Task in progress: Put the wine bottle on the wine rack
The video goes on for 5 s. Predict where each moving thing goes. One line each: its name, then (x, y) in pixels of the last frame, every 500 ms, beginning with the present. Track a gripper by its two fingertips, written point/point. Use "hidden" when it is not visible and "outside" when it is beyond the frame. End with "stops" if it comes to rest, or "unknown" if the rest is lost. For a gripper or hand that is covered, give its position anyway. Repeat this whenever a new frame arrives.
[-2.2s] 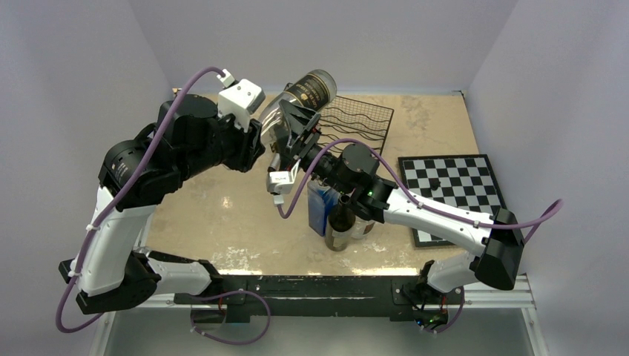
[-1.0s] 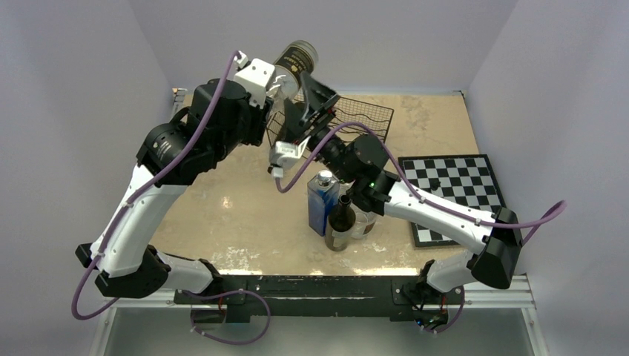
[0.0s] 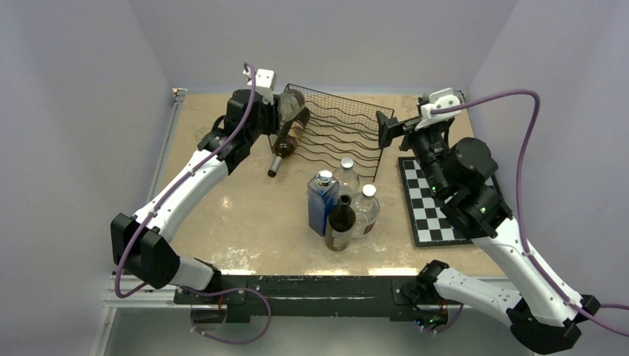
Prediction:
robot's left gripper: (269, 114)/(281, 116) (274, 108)/(285, 110) (268, 144)/(279, 146) (273, 133)/(284, 135) (274, 132)/(285, 135) (263, 115)/(291, 121) (266, 128)/(293, 135) (267, 112)/(294, 124) (302, 152)/(315, 181) (308, 175)/(325, 199) (314, 177)/(333, 198)
robot's right gripper: (379, 110)/(419, 97) (374, 121)/(412, 108) (365, 123)/(401, 109) (364, 122)/(400, 108) (365, 124)/(401, 110) (366, 125)/(402, 112) (363, 132)/(397, 117) (351, 145)/(381, 125) (345, 168)/(368, 144) (349, 168)/(375, 146) (352, 165)/(379, 144)

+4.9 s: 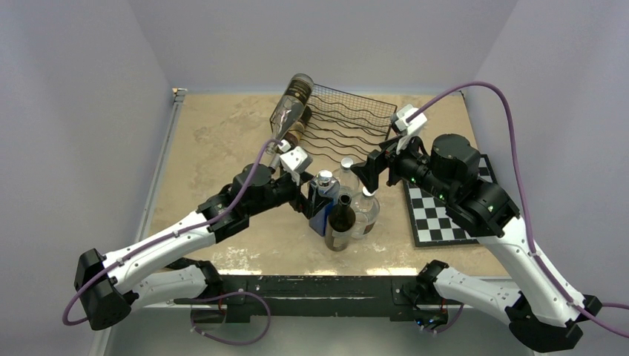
blue square bottle: (322, 204) (322, 203) (323, 203) (307, 196) (293, 170) (287, 144) (284, 136) (281, 131) (277, 125) (274, 116) (272, 114)
robot's left gripper: (314, 177)/(332, 198) (316, 184)/(335, 202) (318, 183)/(335, 198) (303, 176)/(321, 191) (281, 146)/(304, 159) (270, 114)/(296, 127) (273, 115)/(298, 129) (269, 113)/(295, 128) (258, 101)/(286, 116) (257, 98)/(285, 112) (254, 96)/(282, 110)
robot's right gripper: (352, 165)/(379, 144) (351, 165)/(378, 144) (350, 165)/(377, 144) (342, 165)/(366, 142) (328, 168)/(346, 139) (291, 167)/(308, 137) (274, 150)/(295, 123) (271, 151)/(290, 123) (267, 155)/(286, 127) (263, 153)/(281, 125) (261, 148)/(281, 118)

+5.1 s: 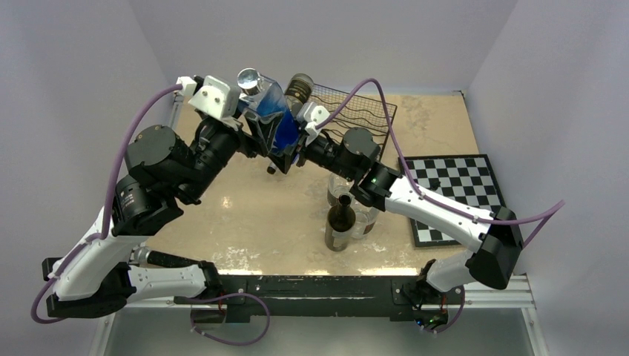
blue square bottle: (271, 114) (267, 104) (272, 97) (286, 112) (302, 135) (307, 144) (307, 144) (308, 143) (308, 141) (306, 135) (298, 117)
robot's left gripper: (253, 95)/(281, 110) (243, 94)/(272, 108) (194, 93)/(239, 111) (175, 90)/(217, 115) (274, 135)/(300, 164) (281, 149)/(299, 178) (279, 151)/(301, 180) (279, 152)/(296, 176) (280, 152)/(296, 173) (274, 148)/(292, 169) (262, 131)/(282, 151)
robot's right gripper: (262, 146)/(279, 121) (266, 136)/(280, 114) (298, 111)/(312, 90) (311, 98)/(319, 78) (317, 121)/(317, 104) (322, 123)/(323, 107) (322, 123)/(323, 106) (326, 122)/(327, 105) (327, 123)/(328, 105) (323, 118)/(324, 101) (321, 108)/(332, 82)

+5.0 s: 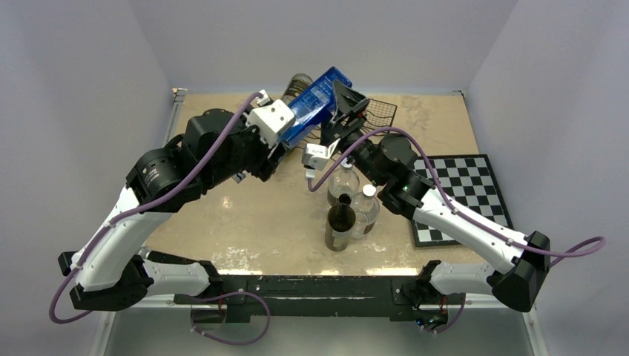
blue square bottle: (298, 118) (300, 104) (308, 102) (316, 100) (318, 108) (315, 115) (315, 117) (314, 121) stops
robot's left gripper: (263, 131)/(283, 152) (262, 120)/(283, 137) (281, 115)/(302, 128) (297, 116)/(316, 125) (296, 118)/(315, 126) (295, 128)/(313, 136) (298, 130)/(316, 138) (298, 131)/(316, 138) (293, 106)/(321, 114) (295, 107)/(321, 125) (328, 169)/(340, 198)
robot's right gripper: (321, 108)/(332, 82) (331, 90)/(352, 62) (367, 88)/(404, 64) (373, 105)/(410, 83) (373, 107)/(409, 85) (369, 109)/(404, 86) (367, 111)/(401, 88) (366, 116)/(399, 93) (366, 127)/(399, 104) (365, 149)/(396, 126) (357, 155)/(387, 140)

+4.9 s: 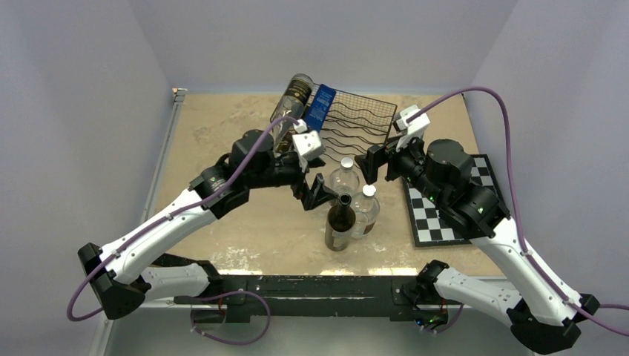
dark green wine bottle: (340, 224) (340, 224) (338, 223) (317, 202) (290, 173) (283, 171) (282, 169) (280, 167) (276, 161) (281, 144) (295, 123)
robot's left gripper: (325, 164)/(337, 194) (343, 186)/(353, 214) (349, 197)/(353, 207) (317, 176)/(324, 185) (284, 134)/(295, 142) (280, 130)/(291, 138) (279, 129)/(290, 137) (276, 128)/(287, 136) (269, 123)/(281, 132) (256, 116)/(273, 132) (241, 103)/(274, 127)
robot's right gripper: (357, 155)/(387, 139) (367, 156)/(399, 148) (369, 156)/(400, 148) (357, 157)/(386, 140) (332, 167)/(349, 134) (291, 186)/(300, 149) (278, 183)/(288, 148) (271, 189)/(280, 156) (265, 188)/(272, 160) (281, 160)/(294, 131) (306, 126)/(321, 100)

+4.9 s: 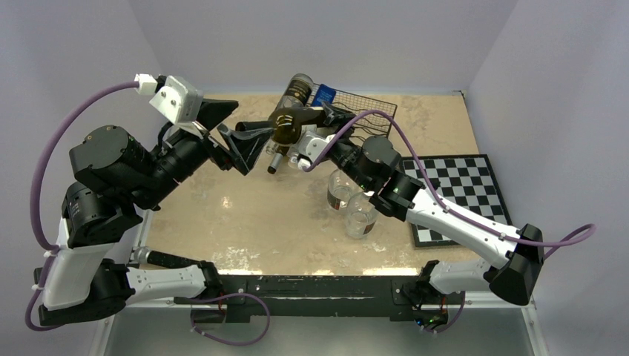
dark green wine bottle: (293, 123) (309, 127) (315, 137) (319, 137) (319, 139) (320, 141) (314, 133) (290, 110) (244, 130) (247, 171) (263, 188)
robot's left gripper: (240, 102)/(274, 127) (269, 113)/(300, 133) (264, 145)/(286, 162) (283, 158)/(301, 175) (286, 166)/(296, 176) (287, 169)/(295, 178) (284, 162)/(292, 171) (261, 141)/(271, 148) (218, 171)/(230, 174) (225, 210)/(235, 214) (242, 217)/(251, 222)
robot's right gripper: (304, 128)/(320, 102) (314, 128)/(324, 106) (327, 127)/(337, 107) (328, 128)/(338, 108) (329, 130)/(337, 111) (332, 135)/(339, 114) (331, 135)/(340, 111) (326, 131)/(338, 108) (342, 108)/(366, 84) (354, 103)/(383, 82) (356, 104)/(385, 83)

